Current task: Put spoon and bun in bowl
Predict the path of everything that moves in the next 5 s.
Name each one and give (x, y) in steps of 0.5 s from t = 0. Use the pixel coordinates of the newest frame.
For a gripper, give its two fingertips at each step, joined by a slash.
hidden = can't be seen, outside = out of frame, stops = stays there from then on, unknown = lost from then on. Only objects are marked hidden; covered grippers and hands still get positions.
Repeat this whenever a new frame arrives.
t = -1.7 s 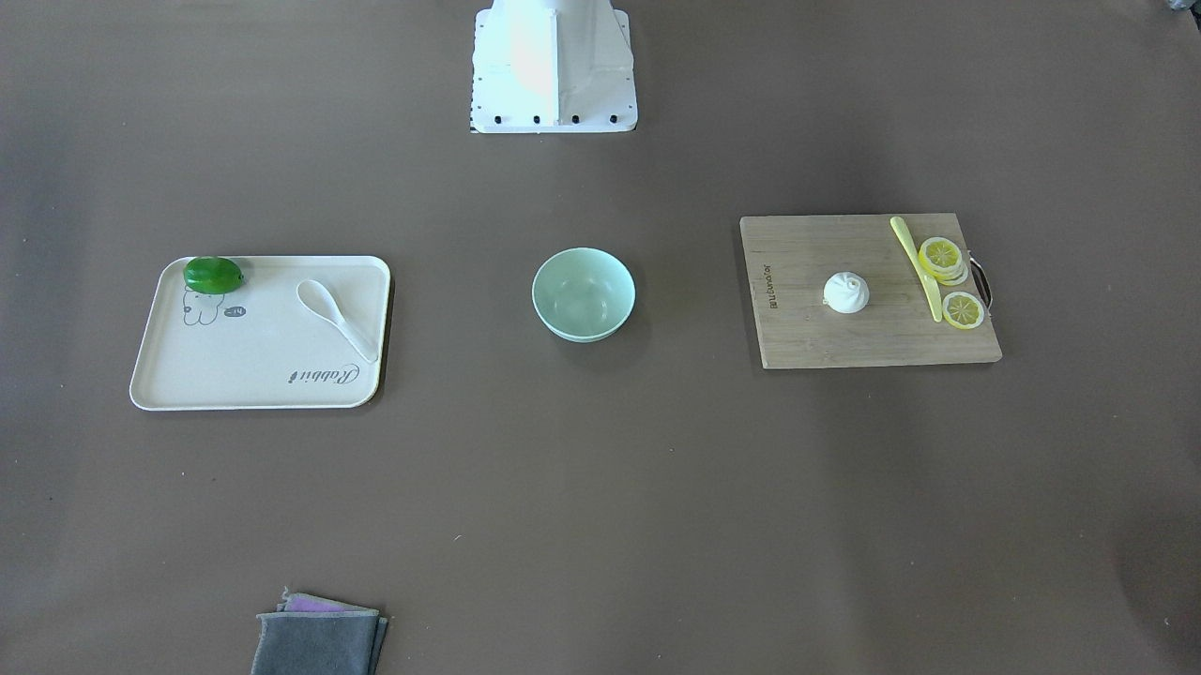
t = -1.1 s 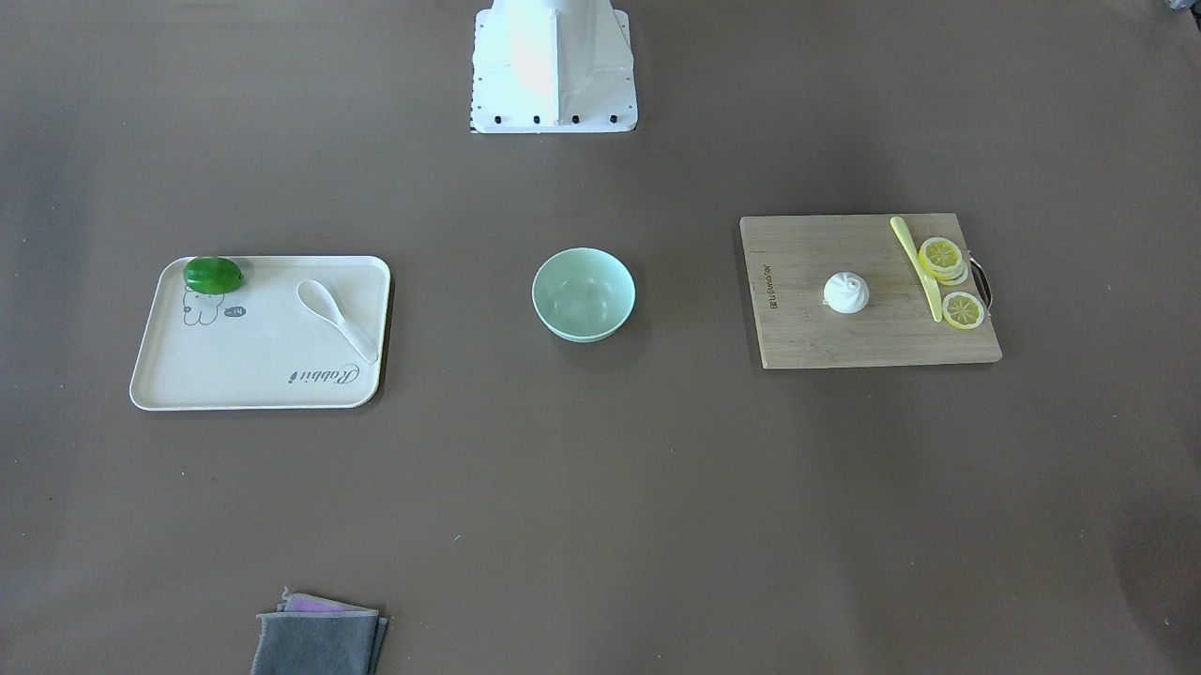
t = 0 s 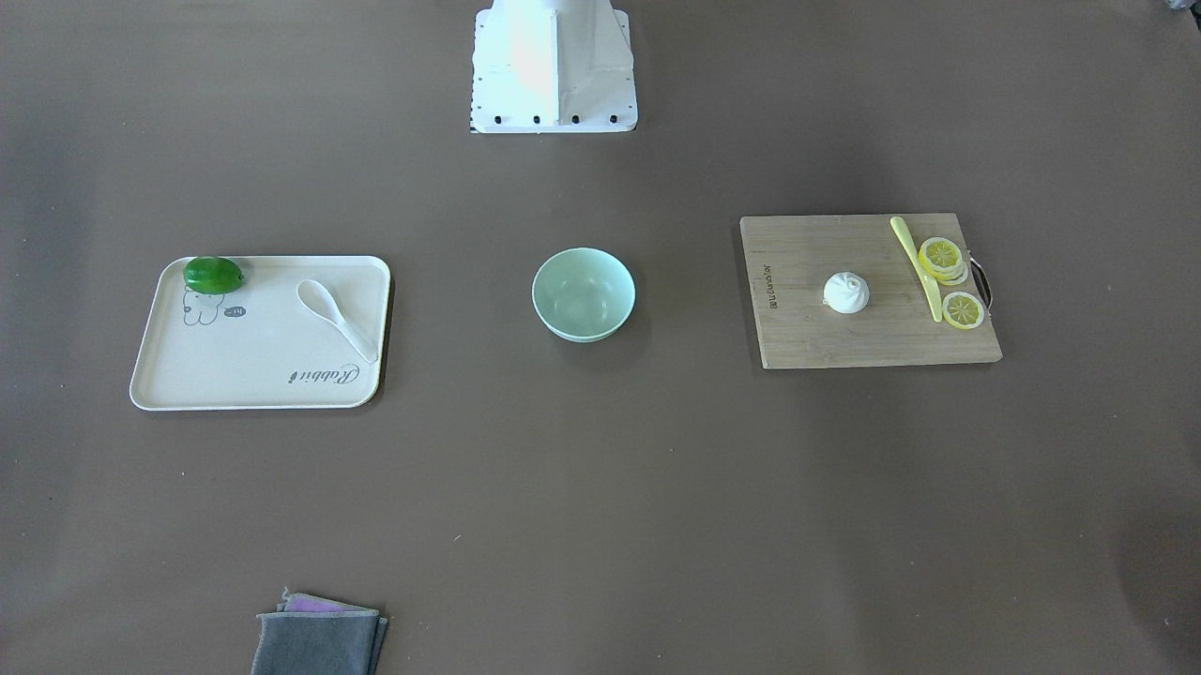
robot's left gripper: outside outside outside outside outside/(1157, 291) (1147, 334)/(1072, 304) (1127, 336)/(1054, 304) stops
robot's right gripper: outside outside outside outside (96, 307)/(6, 328) (249, 310)/(172, 344) (333, 328)/(271, 364) (364, 323)/(311, 355) (365, 329)/(328, 351) (368, 328)/(335, 347) (358, 339)/(347, 345)

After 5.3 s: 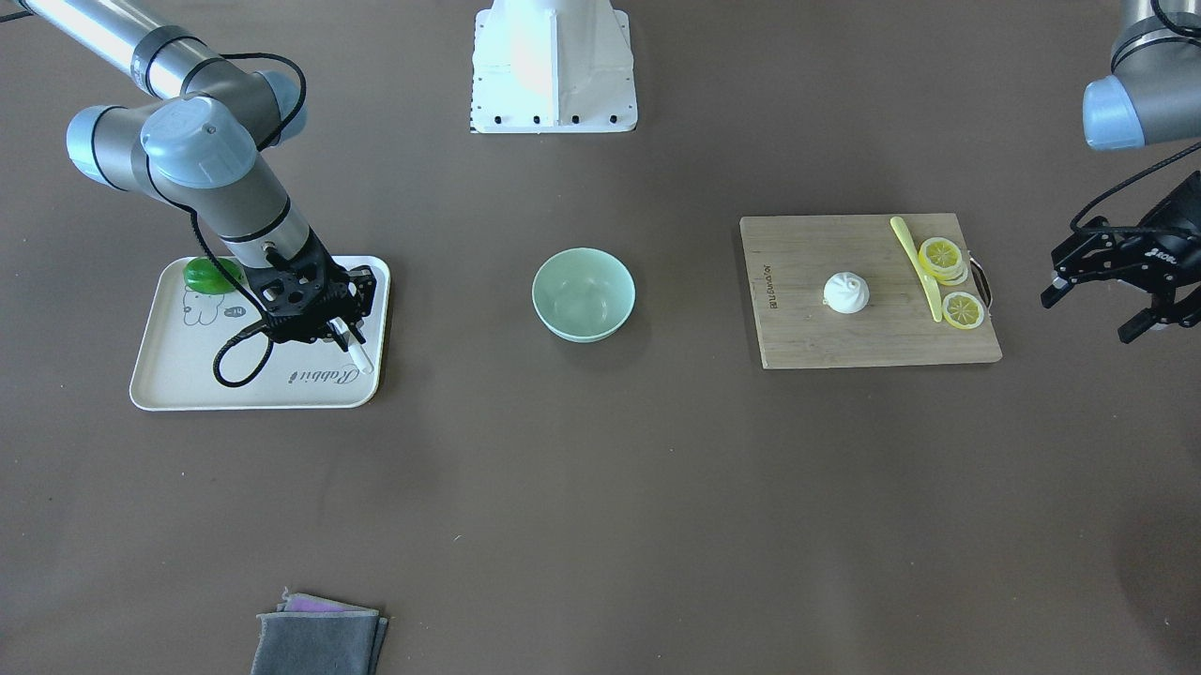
white ceramic spoon: (338, 323) (383, 312) (428, 301) (470, 292) (490, 286) (509, 280) (530, 281) (554, 301) (578, 321) stops
white steamed bun: (846, 292) (846, 292) (846, 292) (846, 292) (842, 287) (838, 283) (829, 281) (807, 285) (784, 289) (766, 291) (747, 292)
robot's left gripper: (1116, 335)/(1044, 303) (988, 334)/(925, 303) (903, 321)/(846, 290) (877, 308)/(823, 277) (869, 304)/(820, 276) (854, 290)/(836, 279) (832, 284)/(820, 277) (794, 290)/(786, 286) (792, 291)/(785, 287) (791, 292)/(784, 288) (756, 294)/(749, 290)
robot's right gripper: (362, 343)/(350, 349) (411, 344)/(398, 346) (446, 332)/(433, 332) (476, 320)/(463, 321) (493, 313)/(480, 313) (506, 305)/(492, 306) (544, 304)/(531, 305) (568, 322)/(555, 322) (591, 350)/(578, 351) (596, 343)/(582, 343) (607, 333)/(547, 337)

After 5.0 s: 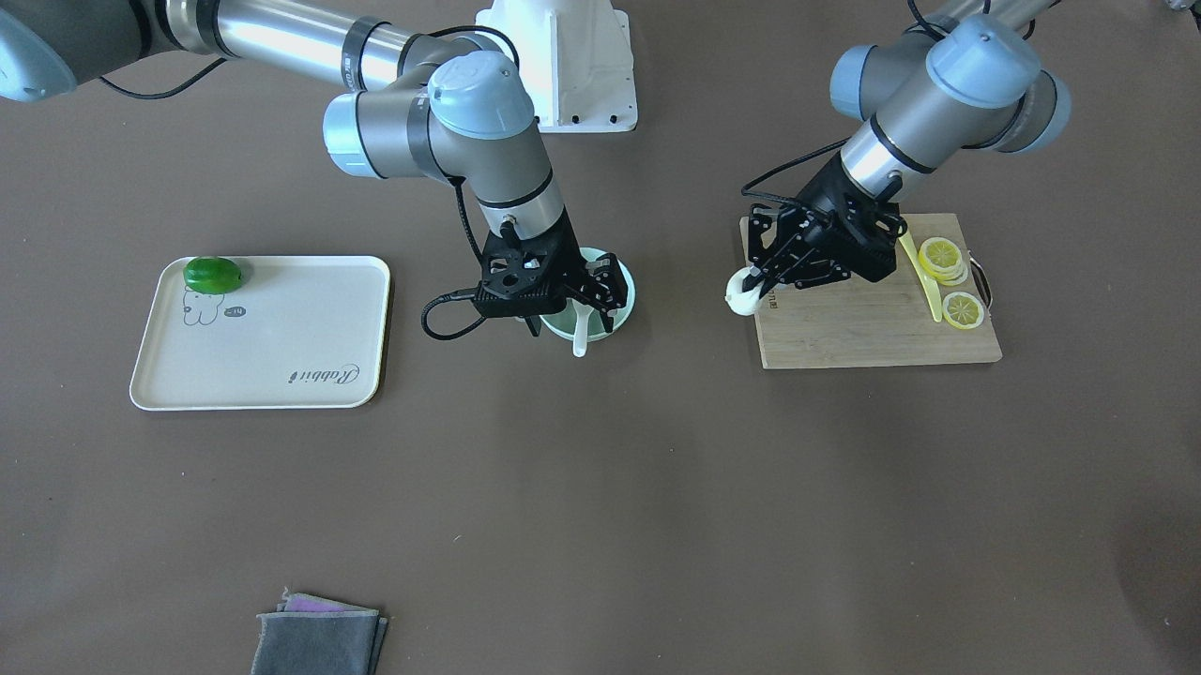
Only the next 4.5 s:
white steamed bun: (747, 292) (696, 293) (644, 294) (600, 294) (600, 289) stops
robot's left gripper: (756, 294)/(749, 290) (632, 276)/(624, 272) (581, 284)/(568, 277) (611, 291)/(556, 263) (631, 280)/(567, 253) (780, 292)/(706, 274) (1133, 329)/(1037, 311) outside outside outside
robot's right gripper: (607, 333)/(547, 337) (488, 341)/(413, 351) (348, 348)/(269, 365) (314, 357)/(232, 372) (195, 376)/(101, 388) (23, 356)/outside outside outside outside outside

